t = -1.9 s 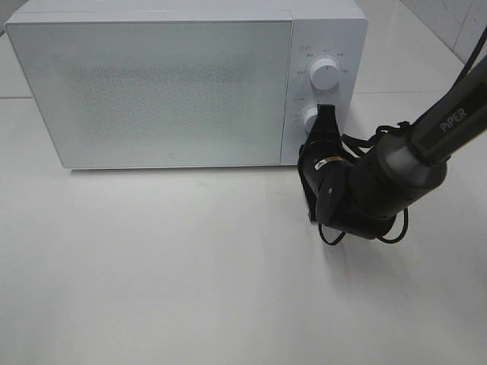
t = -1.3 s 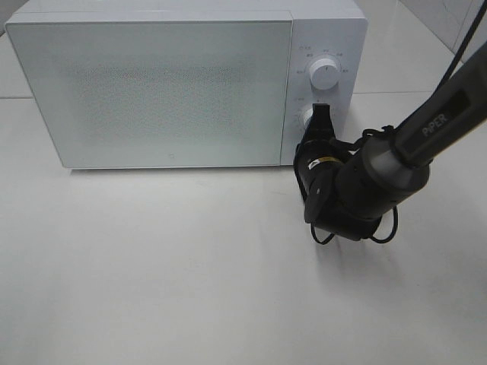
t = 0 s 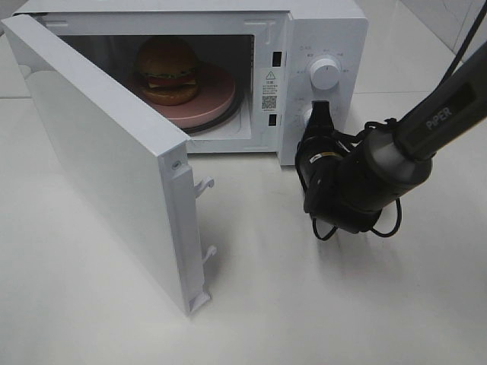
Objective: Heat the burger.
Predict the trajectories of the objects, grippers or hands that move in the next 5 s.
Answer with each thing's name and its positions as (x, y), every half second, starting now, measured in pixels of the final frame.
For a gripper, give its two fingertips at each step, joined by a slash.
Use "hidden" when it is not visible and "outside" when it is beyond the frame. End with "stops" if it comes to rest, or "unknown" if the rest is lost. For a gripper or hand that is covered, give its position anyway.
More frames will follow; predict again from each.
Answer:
right gripper: (309, 148)/(309, 153) (311, 148)/(313, 153) (293, 158)/(289, 180) (289, 169)/(316, 210) (331, 195)/(367, 214) (368, 206)/(407, 210) (359, 202)/(347, 183) (324, 189)/(319, 162) (278, 166)/(287, 136) (244, 149)/(257, 115) (227, 145)/(238, 107)

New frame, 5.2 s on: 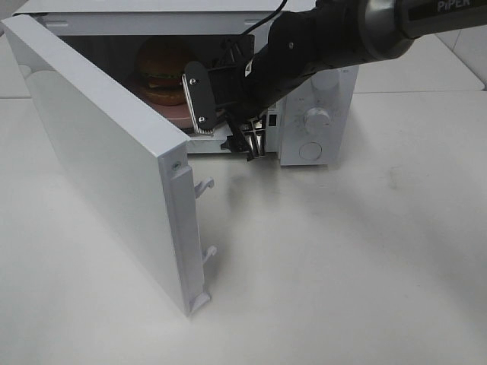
pink plate: (178, 95) (178, 95) (181, 95) (183, 96) (179, 106) (175, 122) (181, 132) (188, 139) (204, 152) (230, 160) (262, 157)
burger: (168, 71) (168, 71) (173, 70) (178, 70) (171, 80) (163, 95) (167, 105) (175, 112) (190, 127) (215, 134) (246, 124)
right gripper: (222, 147)/(232, 106) (213, 151)/(219, 110) (210, 142)/(215, 113) (207, 132)/(210, 115) (207, 135)/(210, 126) (213, 147)/(215, 140) (225, 158)/(226, 150) (238, 168)/(238, 160) (257, 184)/(255, 175) (283, 190)/(280, 181) (318, 201)/(312, 191)

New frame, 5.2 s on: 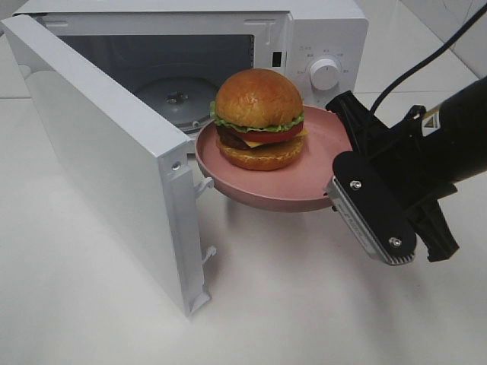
pink plate: (275, 156) (317, 166) (368, 178) (425, 186) (478, 195) hidden hidden hidden hidden (485, 266) (485, 266)
burger: (259, 119) (296, 120) (345, 128) (405, 137) (464, 152) hidden hidden hidden hidden hidden hidden
right gripper: (332, 205)/(325, 195) (370, 227)/(362, 212) (414, 246)/(407, 230) (456, 257)/(451, 241) (485, 270)/(485, 255) (485, 273)/(485, 258) (485, 275)/(485, 262) (485, 281)/(485, 269) (485, 298)/(485, 286) (475, 299)/(485, 287) (440, 285)/(485, 273)

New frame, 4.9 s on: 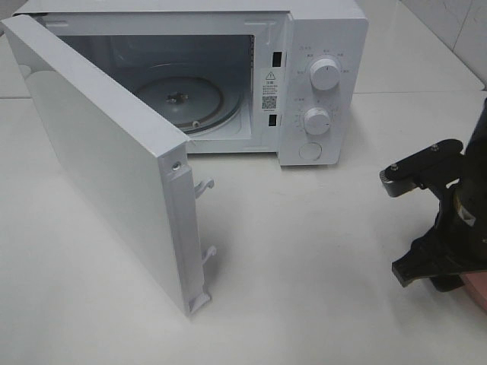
right gripper: (440, 286)/(485, 275) (443, 283)/(485, 262) (480, 291)/(478, 262) outside outside outside outside outside outside outside outside

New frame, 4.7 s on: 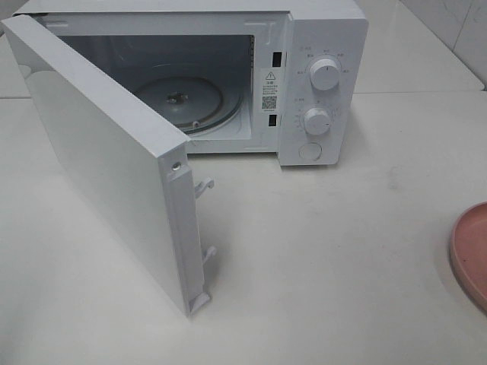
white microwave door: (109, 156) (109, 156) (109, 156) (110, 155) (125, 143) (159, 108) (161, 97) stops
left gripper: outside outside outside (42, 162)/(21, 134) (90, 138)/(73, 114) (147, 122)/(129, 100) (201, 110)/(178, 90) (223, 111)/(198, 93) (232, 134)/(215, 110) (152, 172)/(150, 129) (68, 167)/(61, 114)

